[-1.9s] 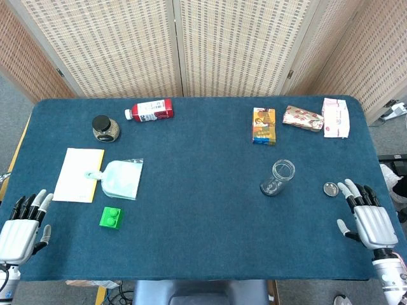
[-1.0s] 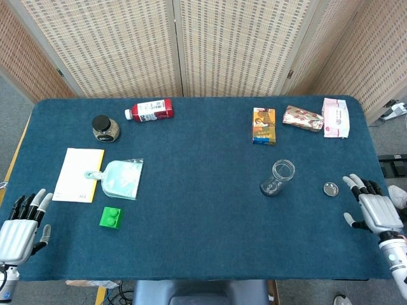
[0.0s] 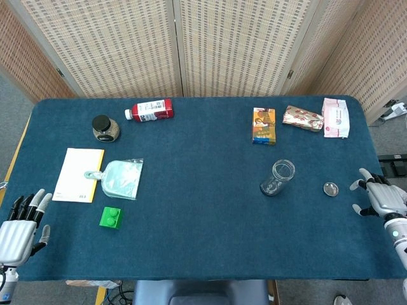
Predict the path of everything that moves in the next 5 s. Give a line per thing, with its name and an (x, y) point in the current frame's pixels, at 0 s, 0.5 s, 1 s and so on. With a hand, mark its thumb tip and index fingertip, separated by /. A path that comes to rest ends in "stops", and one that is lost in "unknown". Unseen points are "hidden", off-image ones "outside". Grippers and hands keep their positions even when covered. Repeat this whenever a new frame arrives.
small round metal tea strainer: (331, 189) (331, 189) (331, 189) (331, 189) (331, 189) (331, 189) (331, 189) (331, 189) (331, 190) (334, 187) (334, 180)
right hand: (354, 206)/(351, 189) (353, 198)/(350, 183) (346, 194)/(345, 182) (339, 193)/(338, 184) (336, 193)/(335, 185) (333, 193)/(332, 186) (331, 193)/(331, 187) (331, 193)/(331, 187) (330, 192)/(332, 188) (333, 189)/(335, 186) (333, 181)/(335, 179)

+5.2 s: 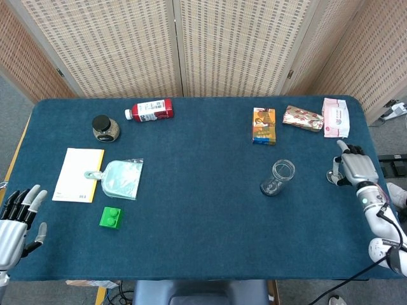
small round metal tea strainer: (334, 177) (317, 164) (295, 156) (288, 161) (285, 166) (286, 167) (284, 168) stops
left hand: (44, 224)/(45, 191) (41, 223)/(42, 191) (36, 223)/(35, 190) (35, 223)/(34, 190) (33, 224)/(32, 191) (32, 224)/(30, 191) (31, 223)/(29, 190) (31, 222)/(29, 189) (32, 222)/(31, 189) stops
right hand: (333, 177)/(335, 175) (319, 165)/(320, 161) (294, 156)/(295, 152) (288, 161)/(288, 157) (285, 165)/(285, 162) (284, 167)/(285, 163) (284, 172)/(280, 161) (282, 179)/(274, 159) (297, 192)/(288, 167) (304, 199)/(294, 170) (300, 200)/(291, 169)

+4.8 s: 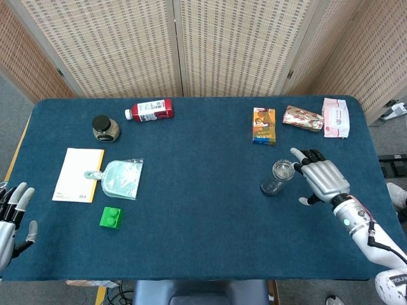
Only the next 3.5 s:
left hand: (34, 222)/(33, 189) (33, 222)/(32, 189) (33, 222)/(32, 189) (32, 222)/(31, 189) (33, 221)/(32, 189) (38, 220)/(39, 188) (44, 218)/(46, 187) (47, 218)/(50, 187)
right hand: (301, 200)/(292, 168) (299, 201)/(291, 169) (298, 202)/(290, 169) (297, 200)/(290, 167) (307, 195)/(299, 148) (334, 210)/(334, 163) (346, 223)/(353, 177) (348, 224)/(357, 180)

